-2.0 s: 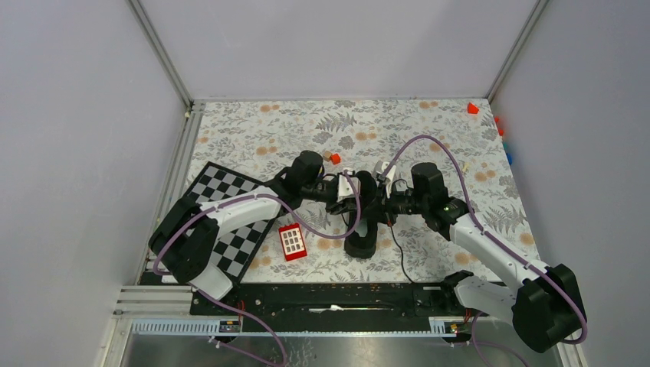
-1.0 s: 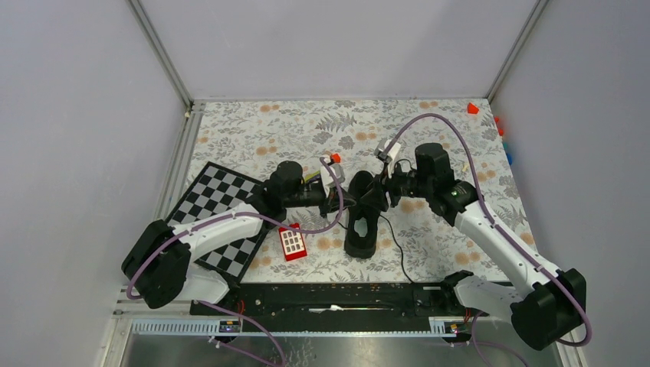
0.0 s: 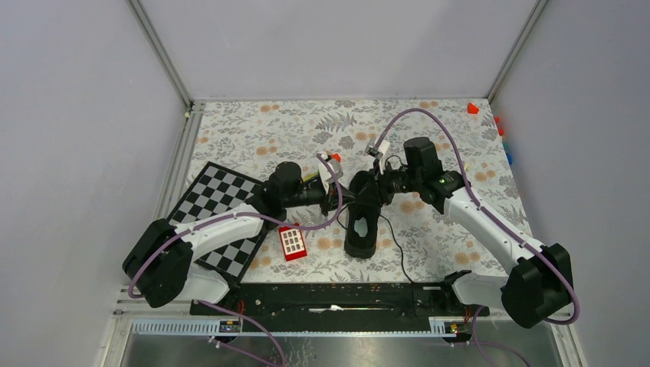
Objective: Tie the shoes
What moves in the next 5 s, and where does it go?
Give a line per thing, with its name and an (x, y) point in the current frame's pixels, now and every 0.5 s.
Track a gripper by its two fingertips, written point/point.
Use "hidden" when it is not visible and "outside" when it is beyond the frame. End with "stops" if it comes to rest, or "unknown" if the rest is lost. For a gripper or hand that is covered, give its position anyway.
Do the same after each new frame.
robot's left gripper: (357, 197)/(357, 198) (356, 198)/(356, 199) (352, 203)/(355, 212) (361, 201)/(366, 211) (342, 189)/(354, 208) (344, 201)/(351, 212) (355, 202)/(356, 202) (366, 203)/(366, 204) stops

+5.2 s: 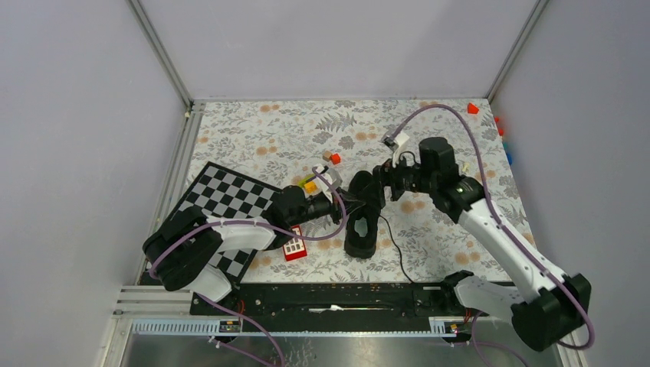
black shoelace: (387, 225) (387, 225) (387, 225) (387, 225) (387, 225) (387, 225) (387, 225) (387, 225) (387, 226) (384, 225) (375, 215)
robot's right gripper: (357, 196)/(371, 182) (374, 194)/(390, 185) (356, 193)/(366, 188) (354, 194)/(361, 189) (358, 193)/(358, 193) (366, 189)/(366, 189) (386, 188)/(407, 182) (393, 234)/(411, 238) (381, 234)/(396, 236) (390, 228)/(390, 228) (369, 211)/(369, 211)

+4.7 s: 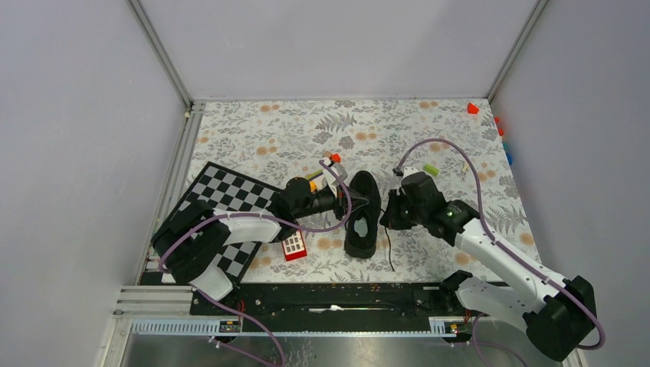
black shoelace: (381, 222) (370, 209) (367, 205) (365, 203) (364, 202) (363, 202) (364, 207) (365, 212) stops
robot's right gripper: (381, 221)/(381, 221) (371, 206)/(371, 206) (369, 195)/(369, 195) (368, 190)/(368, 190) (360, 178)/(360, 178) (356, 182)/(356, 182) (360, 196)/(360, 196) (367, 211)/(367, 211) (371, 217)/(371, 217) (367, 217)/(374, 217) (365, 205)/(375, 206)

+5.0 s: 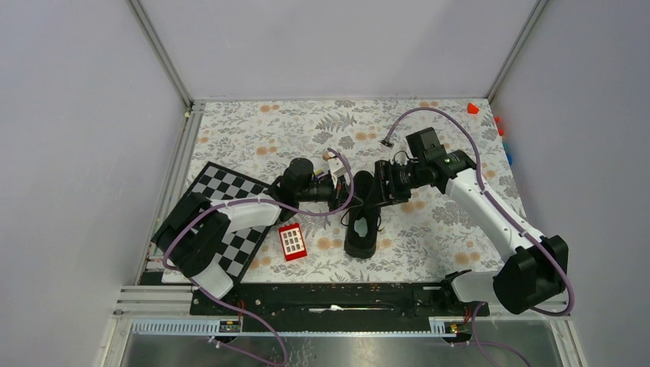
robot's right gripper: (365, 204)/(375, 205) (368, 205)/(368, 205) (369, 213)/(369, 213) (367, 209)/(367, 209) (366, 208)/(366, 208) (364, 204)/(364, 204) (361, 203)/(361, 203) (358, 201)/(358, 201) (359, 196)/(359, 196) stops

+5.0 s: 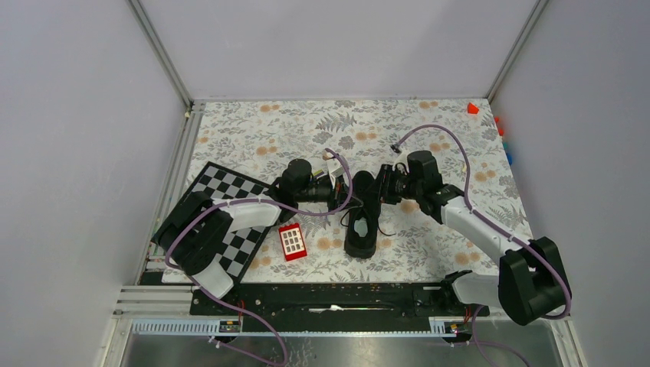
robot's right gripper: (361, 195)/(365, 196) (365, 198)/(369, 198) (368, 192)/(376, 192) (361, 179)/(369, 179) (359, 185)/(362, 185) (360, 185)/(360, 185) (363, 187)/(363, 187) (363, 179)/(363, 179) stops

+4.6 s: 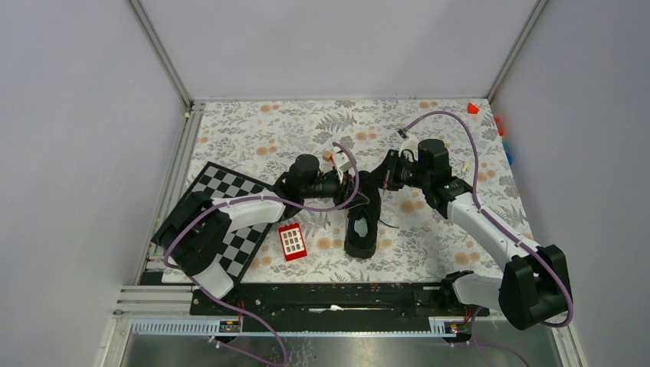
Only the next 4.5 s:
robot's right gripper: (363, 179)/(363, 179) (363, 179)/(363, 179) (364, 178)/(364, 178) (364, 178)/(364, 178) (364, 178)/(364, 178) (364, 178)/(364, 178) (370, 175)/(378, 176) (376, 186)/(379, 187) (372, 190)/(377, 191) (365, 204)/(372, 201)

